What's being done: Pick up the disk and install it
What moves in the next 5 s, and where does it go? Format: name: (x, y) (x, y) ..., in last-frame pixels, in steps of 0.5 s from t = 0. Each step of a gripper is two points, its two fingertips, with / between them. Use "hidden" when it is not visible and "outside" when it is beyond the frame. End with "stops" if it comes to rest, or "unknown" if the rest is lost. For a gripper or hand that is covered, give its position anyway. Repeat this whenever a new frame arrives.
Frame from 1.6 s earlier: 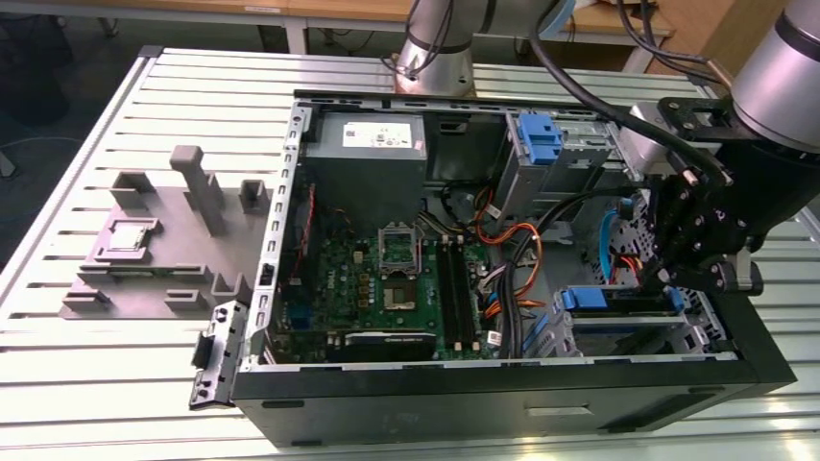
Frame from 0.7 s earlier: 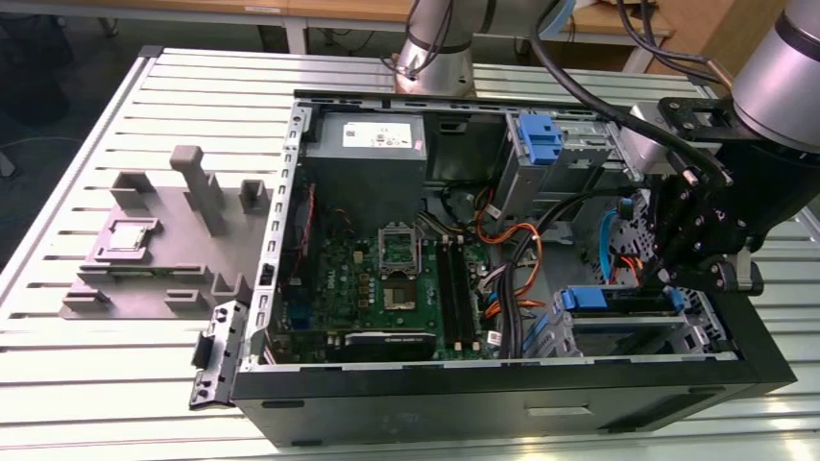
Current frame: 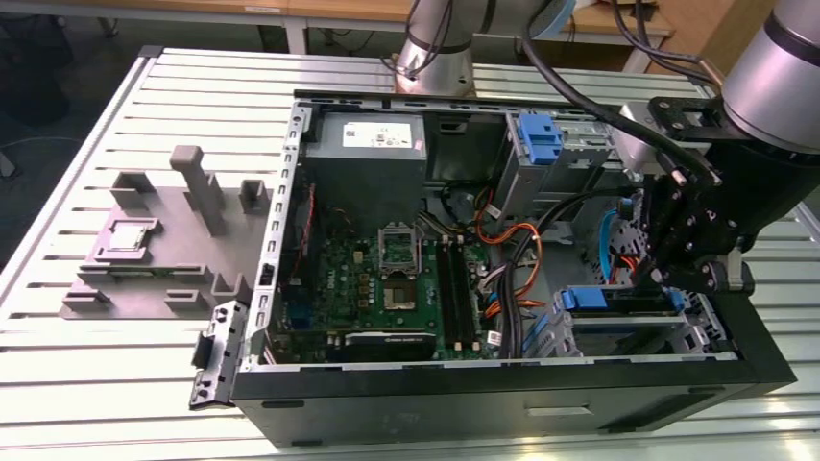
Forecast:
gripper: (642, 282)/(642, 282) (640, 281)/(640, 281) (643, 276)/(643, 276) (643, 274)/(644, 274) (641, 274)/(641, 274) (636, 274)/(636, 274) (636, 272)/(636, 272) (639, 266)/(639, 266) (640, 262)/(640, 262) (637, 255)/(637, 256) (636, 246)/(636, 246)

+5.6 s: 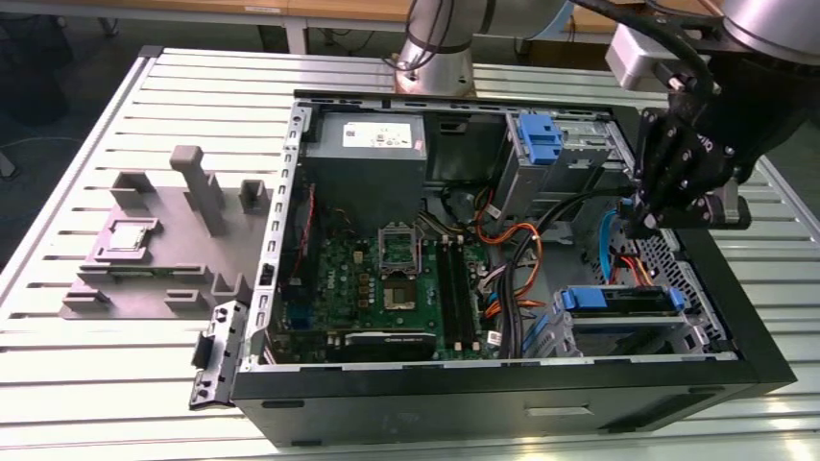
gripper: (634, 233)/(634, 233) (632, 221)/(632, 221) (628, 211)/(629, 211) (625, 204)/(625, 204) (623, 201)/(623, 201) (622, 198)/(622, 198) (625, 204)/(625, 205) (623, 205)/(628, 216) (622, 208)/(627, 218) stops

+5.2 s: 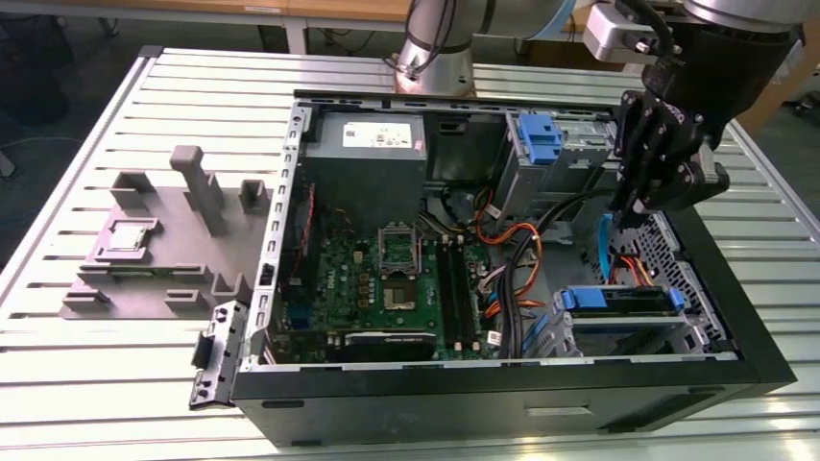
gripper: (618, 210)/(625, 224) (617, 205)/(624, 221) (618, 201)/(626, 217) (620, 199)/(627, 215) (619, 197)/(627, 213) (616, 190)/(624, 206) (617, 194)/(624, 209) (618, 200)/(625, 214) (620, 206)/(627, 221) (622, 216)/(625, 223) (624, 225)/(625, 225)

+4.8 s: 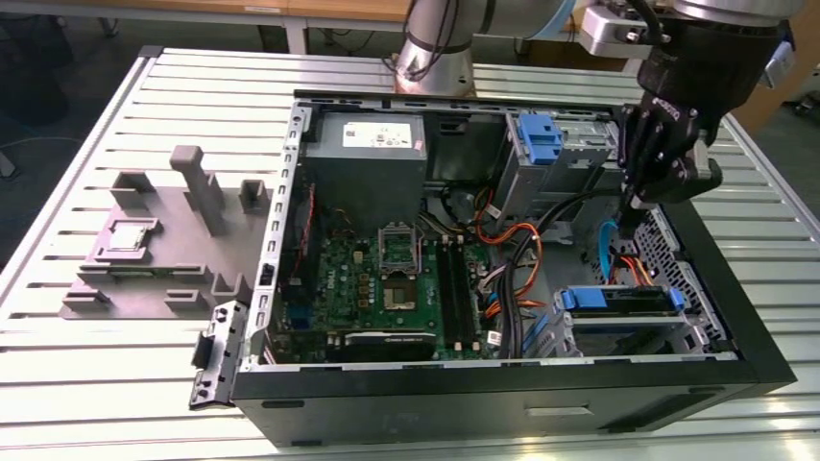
gripper: (624, 222)/(624, 223) (626, 229)/(626, 229) (626, 233)/(630, 238) (626, 236)/(633, 246) (625, 241)/(633, 251) (628, 246)/(630, 249) (628, 247)/(631, 251) (630, 253)/(632, 257) (628, 255)/(630, 259) stops

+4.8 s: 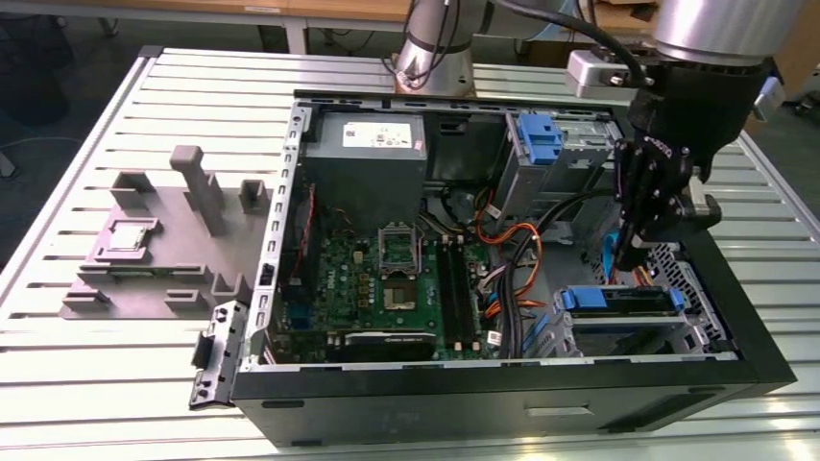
gripper: (624, 257)/(627, 261) (622, 257)/(625, 261) (624, 262)/(627, 267) (627, 269)/(629, 274) (629, 275)/(632, 280) (629, 277)/(631, 282) (628, 275)/(630, 280) (628, 277)/(630, 282) stops

